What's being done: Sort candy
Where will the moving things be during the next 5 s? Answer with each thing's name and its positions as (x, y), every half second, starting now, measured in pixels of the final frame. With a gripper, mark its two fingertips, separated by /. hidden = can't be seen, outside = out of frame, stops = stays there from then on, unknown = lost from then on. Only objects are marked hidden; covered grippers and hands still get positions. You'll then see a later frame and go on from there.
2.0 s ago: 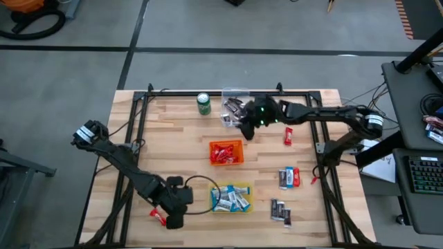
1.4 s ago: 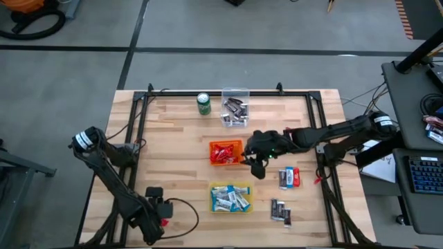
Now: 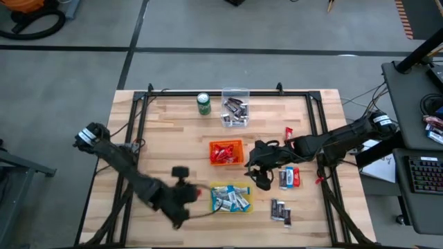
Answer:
red wrapped candy bar: (195, 196) (207, 180) (219, 164) (232, 149) (229, 151) stops
red wrapped candy bar: (288, 136) (288, 136) (288, 136) (288, 136) (288, 136) (288, 136) (288, 136) (288, 135) (261, 139) (232, 146) (228, 150)
robot's left gripper: (195, 190)/(195, 191) (218, 154)/(218, 155) (229, 147)/(229, 149) (228, 144)/(230, 152) (217, 150)/(219, 158) (201, 153)/(204, 162) (201, 154)/(204, 164) (202, 157)/(206, 166) stops
robot's right gripper: (245, 174)/(245, 167) (257, 173)/(258, 167) (257, 169)/(258, 162) (257, 160)/(259, 154) (283, 133)/(288, 130) (287, 135)/(293, 134) (284, 135)/(288, 134) (286, 134)/(287, 134) (254, 134)/(254, 133) (232, 147)/(232, 146) (227, 151)/(229, 146)

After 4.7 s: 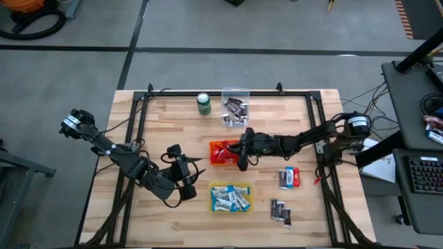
blue and white candy bar: (289, 177) (289, 177) (289, 177) (289, 177) hidden hidden (271, 158) (250, 181) (238, 193) stops
robot's right gripper: (228, 148)/(229, 147) (229, 152)/(231, 146) (259, 169)/(263, 165) (285, 181)/(291, 178) (290, 179)/(295, 176) (283, 169)/(285, 167) (279, 160)/(279, 160) (246, 187)/(246, 187) (241, 195)/(241, 194) (242, 194)/(243, 186) (264, 181)/(269, 176)

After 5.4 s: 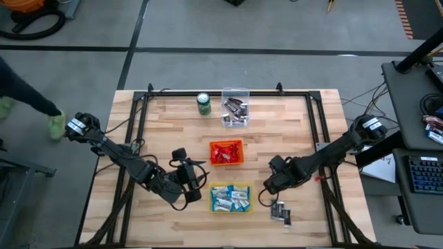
dark brown and silver candy bar: hidden hidden hidden hidden (252, 148) (236, 128) (235, 127) (237, 134) stops
robot's right gripper: (275, 179)/(280, 174) (276, 179)/(281, 175) (277, 178)/(278, 177) (274, 174)/(276, 173) (256, 142)/(257, 140) (236, 119)/(237, 117) (239, 124)/(240, 123) (243, 133)/(243, 132) (245, 133)/(245, 133) (240, 134)/(240, 134) (238, 134)/(238, 134)

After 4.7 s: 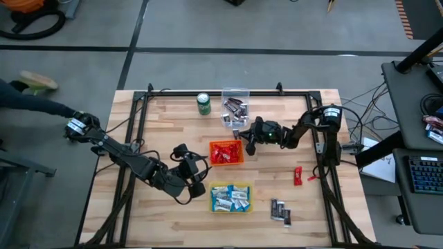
dark brown and silver candy bar: (237, 134) (237, 134) (245, 138) (248, 140) (248, 140) (248, 140) (248, 140) (250, 137) (250, 130) (244, 125) (238, 120)
robot's right gripper: (239, 134)/(239, 134) (239, 135)/(239, 135) (246, 138)/(246, 138) (255, 134)/(255, 134) (252, 140)/(255, 136) (247, 142)/(252, 136) (247, 142)/(251, 137) (251, 139)/(251, 138) (253, 127)/(253, 127) (248, 110)/(249, 110) (240, 111)/(241, 110)

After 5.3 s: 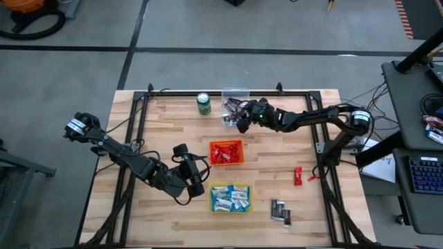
red wrapped candy bar: (298, 176) (298, 176) (298, 176) (298, 176) (298, 176) (298, 176) (285, 172) (267, 166) (250, 160) (234, 155) (230, 154)
robot's right gripper: (238, 112)/(242, 108) (246, 138)/(249, 133) (273, 170)/(276, 166) (292, 179)/(298, 174) (298, 178)/(304, 174) (294, 180)/(300, 177) (288, 177)/(290, 176) (257, 159)/(258, 158) (234, 153)/(234, 152) (230, 154)/(232, 148) (232, 160)/(234, 153)

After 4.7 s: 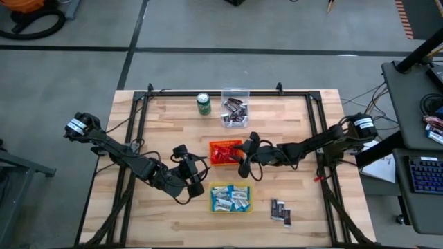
dark brown and silver candy bar: (274, 209) (274, 209) (274, 209) (274, 209) hidden hidden hidden hidden hidden (265, 171) (260, 172)
robot's right gripper: (229, 155)/(232, 148) (235, 169)/(236, 162) (259, 196)/(259, 188) (282, 208)/(279, 200) (281, 207)/(277, 201) (277, 204)/(273, 197) (276, 206)/(273, 201) (274, 203)/(274, 203) (274, 181)/(274, 181) (271, 168)/(271, 168) (269, 169)/(273, 164)

